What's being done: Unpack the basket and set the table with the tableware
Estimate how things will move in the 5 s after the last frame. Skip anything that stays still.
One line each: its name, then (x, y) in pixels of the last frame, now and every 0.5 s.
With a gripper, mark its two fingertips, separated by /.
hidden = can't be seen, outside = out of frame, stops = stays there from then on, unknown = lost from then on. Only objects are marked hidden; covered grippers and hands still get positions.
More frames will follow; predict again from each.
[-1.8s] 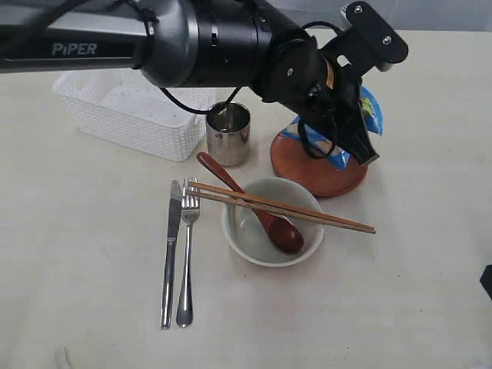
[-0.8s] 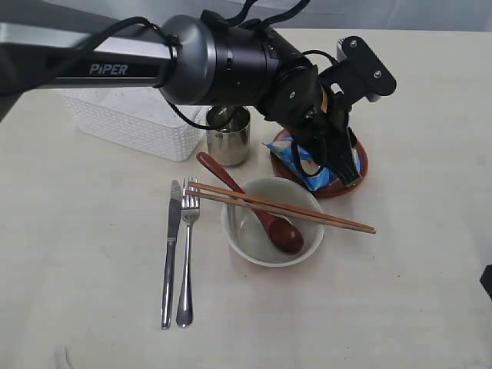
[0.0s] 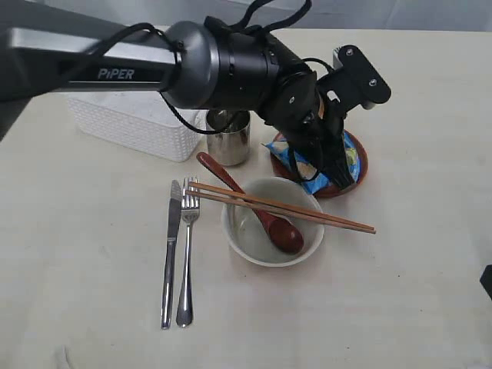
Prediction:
robot's left gripper: (330, 150)/(330, 150) (328, 159)/(328, 159) (337, 144)/(337, 144) (304, 169)/(304, 169) (315, 167)/(315, 167) (352, 121)/(352, 121) (346, 151)/(346, 151) (347, 154)/(347, 154) (373, 86)/(373, 86) (307, 72)/(307, 72) outside

